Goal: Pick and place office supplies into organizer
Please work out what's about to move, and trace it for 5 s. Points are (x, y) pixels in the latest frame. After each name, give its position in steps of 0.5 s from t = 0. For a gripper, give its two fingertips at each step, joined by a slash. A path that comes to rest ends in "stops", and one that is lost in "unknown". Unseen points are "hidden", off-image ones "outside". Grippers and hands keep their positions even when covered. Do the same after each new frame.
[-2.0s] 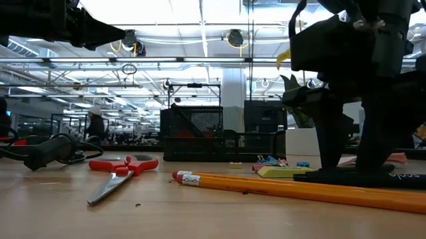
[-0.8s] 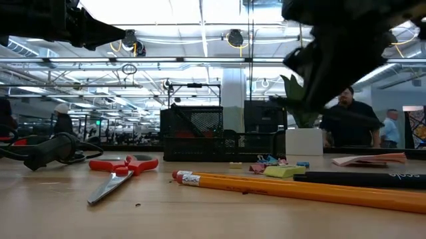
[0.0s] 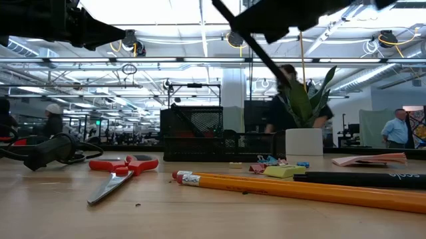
black pen: (252, 42) (230, 42) (208, 42) (191, 82) (189, 111) (191, 118) (193, 123) stops
robot's right gripper: (233, 27)/(232, 28) (204, 33)/(204, 34) (200, 29)/(200, 30) (182, 71)/(182, 72) (181, 104)/(181, 105) (180, 107)/(181, 108) (179, 104)/(181, 107) (192, 67)/(194, 70) (237, 21)/(237, 22) (276, 43)/(276, 43) (309, 88)/(309, 88)

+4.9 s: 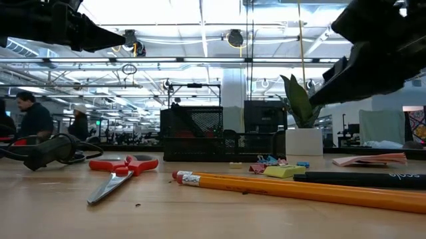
black pen with white logo: (367, 180) (367, 180) (367, 180) (367, 180) (367, 180) (367, 180) (367, 180) (368, 179) (347, 133) (295, 55) (234, 36)
robot's right gripper: (311, 99)/(311, 99) (308, 76)/(298, 82) (357, 112)/(328, 124) (372, 141)/(333, 151) (382, 162)/(345, 163) (367, 181)/(335, 179) (374, 213)/(338, 199) (376, 224)/(356, 213) (348, 193)/(342, 191) (252, 30)/(251, 32) (207, 15)/(206, 16)

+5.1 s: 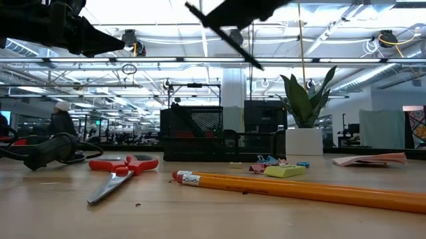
black pen with white logo: (224, 37) (220, 71) (205, 70) (191, 69) (187, 81) (189, 102) (192, 119) stops
robot's right gripper: (204, 25)/(203, 26) (206, 56)/(206, 57) (204, 25)/(204, 26) (183, 45)/(184, 46) (174, 82)/(175, 83) (178, 104)/(178, 104) (178, 107)/(180, 108) (178, 88)/(182, 92) (198, 45)/(198, 46) (250, 38)/(250, 38) (281, 51)/(281, 51)

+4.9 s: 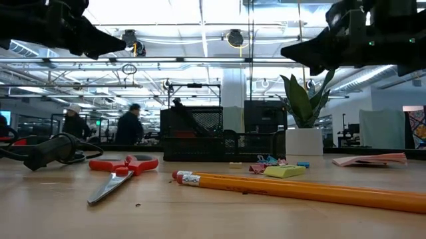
orange pencil: (310, 185) (310, 185) (310, 185) (310, 185) (310, 185) (310, 185) (315, 186) (321, 187) (327, 182) (310, 173) (298, 171)
orange pencil: (313, 193) (313, 193) (313, 193) (313, 193) (313, 193) (313, 193) (317, 193) (322, 193) (328, 192) stops
robot's left gripper: (127, 47)/(126, 45) (162, 50)/(160, 47) (199, 73)/(196, 68) (189, 126)/(182, 122) (198, 163)/(175, 161) (201, 163)/(168, 161) (211, 172)/(177, 175) (217, 190)/(183, 198) (227, 183)/(220, 185) (205, 190)/(203, 191) (191, 179)/(191, 180)
robot's right gripper: (280, 52)/(280, 53) (281, 45)/(281, 45) (287, 24)/(287, 24) (286, 32)/(286, 32) (286, 35)/(286, 35) stops

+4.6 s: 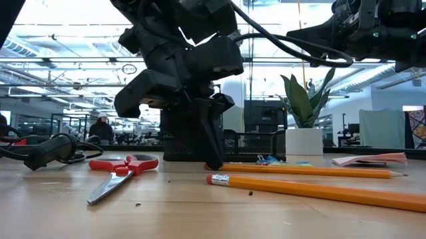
orange pencil: (306, 171) (296, 171) (286, 172) (280, 172) (280, 172) (280, 172) (280, 172) (280, 172) (279, 173) (278, 174) (272, 174)
robot's left gripper: (203, 191)/(202, 191) (189, 172)/(189, 172) (204, 164)/(189, 166) (213, 56)/(201, 58) (150, 45)/(149, 45) (126, 30)/(125, 29) (125, 27)/(123, 27) stops
robot's right gripper: (285, 37)/(285, 37) (285, 38)/(285, 38) (286, 40)/(284, 43) (285, 46)/(282, 51) (279, 21)/(274, 29) (239, 44)/(237, 60) (221, 110)/(228, 123) (237, 178)/(243, 180) (282, 228)/(275, 212) (290, 237)/(286, 230) (277, 223)/(277, 222)

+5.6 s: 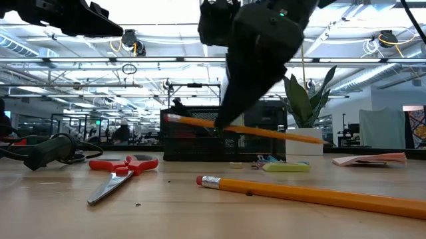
orange pencil: (248, 130) (184, 54) (195, 60) (206, 65) (206, 61) (200, 65) (195, 84) (196, 100) (194, 108) (193, 111) (193, 114)
robot's left gripper: (124, 32)/(122, 31) (121, 40)/(118, 40) stops
robot's right gripper: (216, 123)/(216, 123) (167, 43)/(168, 44) (166, 43)/(166, 43) (200, 54)/(200, 54) (198, 49)/(199, 49) (197, 44)/(197, 44) (186, 80)/(186, 80) (188, 92)/(189, 93) (187, 107)/(188, 107) (185, 106)/(188, 108) (190, 72)/(194, 75)

